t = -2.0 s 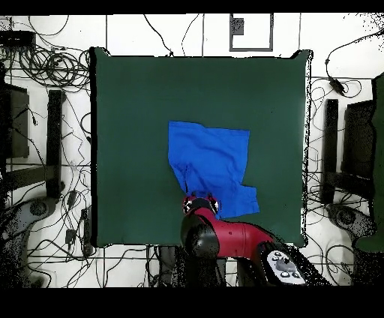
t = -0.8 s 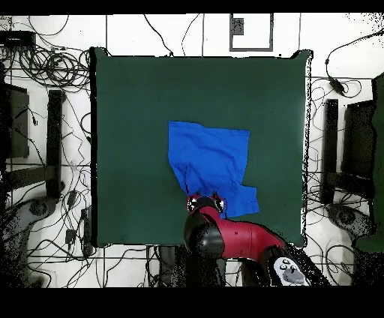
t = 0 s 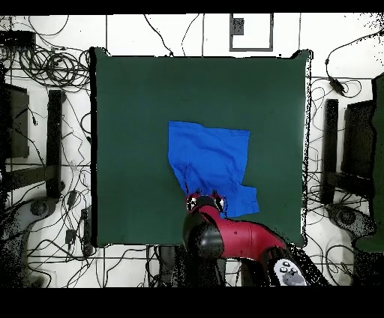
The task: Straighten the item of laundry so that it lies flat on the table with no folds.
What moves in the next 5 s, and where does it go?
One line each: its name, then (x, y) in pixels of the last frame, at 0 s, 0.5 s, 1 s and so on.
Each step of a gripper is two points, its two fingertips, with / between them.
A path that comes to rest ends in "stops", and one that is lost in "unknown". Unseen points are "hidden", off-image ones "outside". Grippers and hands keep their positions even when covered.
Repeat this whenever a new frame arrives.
gripper: (201, 189)/(212, 190) (192, 188)/(204, 188) (179, 186)/(191, 186) (179, 187)/(191, 187) (178, 190)/(190, 190) (178, 191)/(189, 191) (177, 192)/(189, 193) (181, 189)/(193, 190) (184, 186)/(196, 187) stops

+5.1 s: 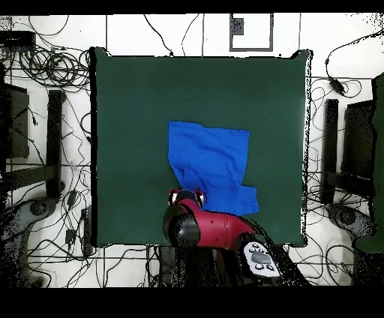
gripper: (183, 187)/(195, 187) (181, 189)/(192, 190) (179, 192)/(190, 193) (185, 193)/(185, 193) (185, 193)/(185, 193) (188, 184)/(188, 184) (191, 177)/(191, 177) (194, 179)/(194, 179) (202, 181)/(202, 181) (203, 182)/(203, 182) (197, 186)/(197, 186)

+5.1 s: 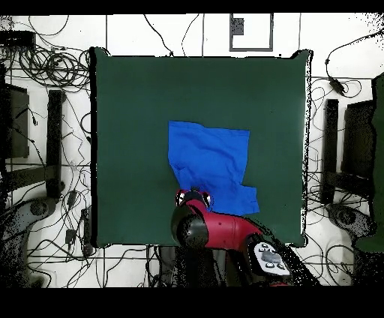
gripper: (196, 187)/(196, 187) (190, 189)/(190, 189) (183, 191)/(194, 192) (183, 191)/(194, 192) (181, 193)/(192, 194) (178, 198)/(189, 198) (178, 197)/(189, 197) (185, 196)/(185, 196) (185, 197)/(185, 197) (187, 192)/(187, 192) (192, 184)/(192, 184)

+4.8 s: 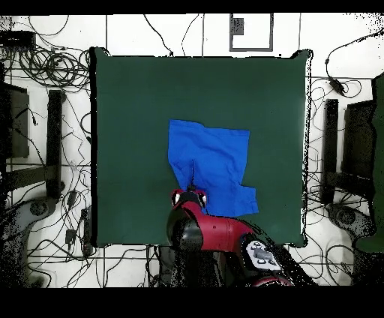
gripper: (191, 185)/(191, 185) (192, 183)/(192, 183) (192, 183)/(192, 183) (192, 183)/(192, 183) (193, 183)/(193, 183) (193, 181)/(193, 181) (193, 181)/(193, 181) (193, 181)/(193, 181) (193, 181)/(193, 181) (187, 181)/(198, 182) (187, 181)/(199, 182)

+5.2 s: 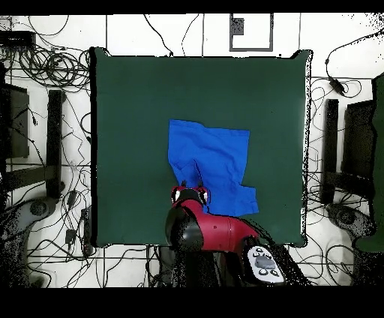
gripper: (187, 181)/(199, 182) (185, 181)/(197, 182) (185, 181)/(197, 182) (187, 181)/(199, 181) (190, 180)/(202, 181) (191, 179)/(203, 181) (199, 180)/(211, 182) (204, 183)/(216, 185) (204, 183)/(216, 185) (200, 183)/(212, 184) (197, 183)/(209, 184)

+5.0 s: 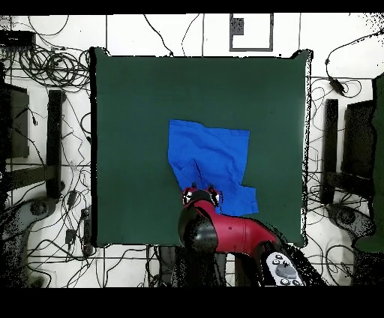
gripper: (197, 183)/(209, 184) (195, 185)/(207, 186) (192, 191)/(203, 192) (189, 197)/(200, 198) (187, 203)/(198, 203) (187, 204)/(198, 204) (187, 203)/(198, 204) (193, 196)/(204, 197) (195, 193)/(207, 194) (194, 184)/(205, 185) (196, 177)/(207, 178)

